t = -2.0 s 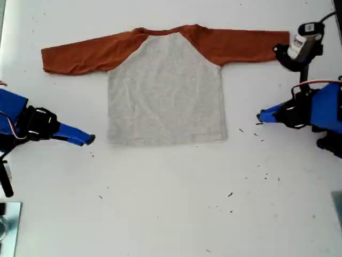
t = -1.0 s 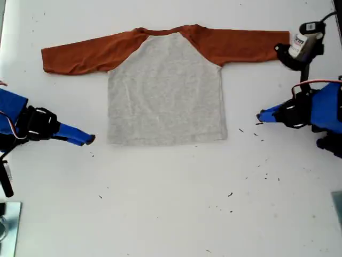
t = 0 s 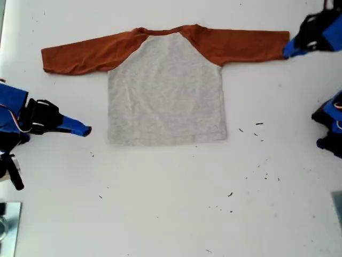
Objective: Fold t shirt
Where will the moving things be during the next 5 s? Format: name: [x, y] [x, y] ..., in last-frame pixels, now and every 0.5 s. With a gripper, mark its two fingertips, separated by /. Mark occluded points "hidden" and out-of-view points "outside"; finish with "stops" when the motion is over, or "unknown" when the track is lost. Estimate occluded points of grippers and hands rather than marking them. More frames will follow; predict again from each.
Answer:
gray shirt with rust sleeves: [166, 80] [166, 80] [166, 80] [175, 78] [172, 80] [166, 83] stops
robot's left gripper: [88, 135]/[88, 135] [88, 135]/[88, 135] [88, 135]/[88, 135] [88, 134]/[88, 134] [88, 133]/[88, 133] [89, 133]/[89, 133] [89, 132]/[89, 132] [89, 135]/[89, 135] [92, 145]/[92, 145] [96, 115]/[102, 113] [59, 54]/[79, 39]
robot's right gripper: [291, 54]/[288, 53] [317, 1]/[292, 2] [298, 42]/[280, 43] [298, 34]/[295, 34] [270, 19]/[267, 19] [195, 72]/[186, 74] [258, 71]/[254, 71] [267, 104]/[266, 104] stops

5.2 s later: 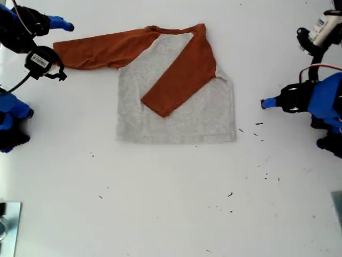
gray shirt with rust sleeves: [164, 84] [163, 84] [162, 85] [171, 88] [174, 89] [174, 89] [174, 89] [176, 91] [177, 93] [179, 96] [177, 89]
robot's left gripper: [53, 52]/[71, 37] [58, 66]/[70, 57] [69, 48]/[70, 48] [158, 61]/[159, 61] [161, 77]/[169, 79] [88, 108]/[88, 108] [90, 99]/[90, 99] [113, 126]/[133, 129] [119, 133]/[133, 135] [134, 135]/[134, 135] [126, 177]/[126, 177]
robot's right gripper: [267, 105]/[265, 105] [267, 105]/[265, 105] [267, 105]/[265, 105] [267, 105]/[265, 105] [267, 105]/[265, 105] [267, 105]/[265, 105] [266, 97]/[264, 97] [240, 101]/[217, 106] [235, 120]/[219, 124] [229, 121]/[227, 122] [244, 150]/[242, 152]

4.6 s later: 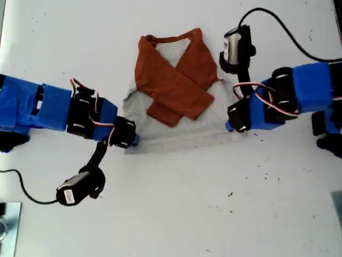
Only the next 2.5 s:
gray shirt with rust sleeves: [180, 96] [177, 87] [174, 78] [173, 74] stops
robot's left gripper: [134, 143]/[135, 143] [126, 178]/[126, 178] [121, 70]/[124, 70] [98, 70]/[107, 67] [89, 135]/[89, 134] [88, 140]/[92, 138]
robot's right gripper: [232, 122]/[230, 123] [241, 149]/[239, 150] [232, 57]/[226, 57] [279, 66]/[256, 60] [266, 118]/[255, 117] [263, 117]/[256, 122]

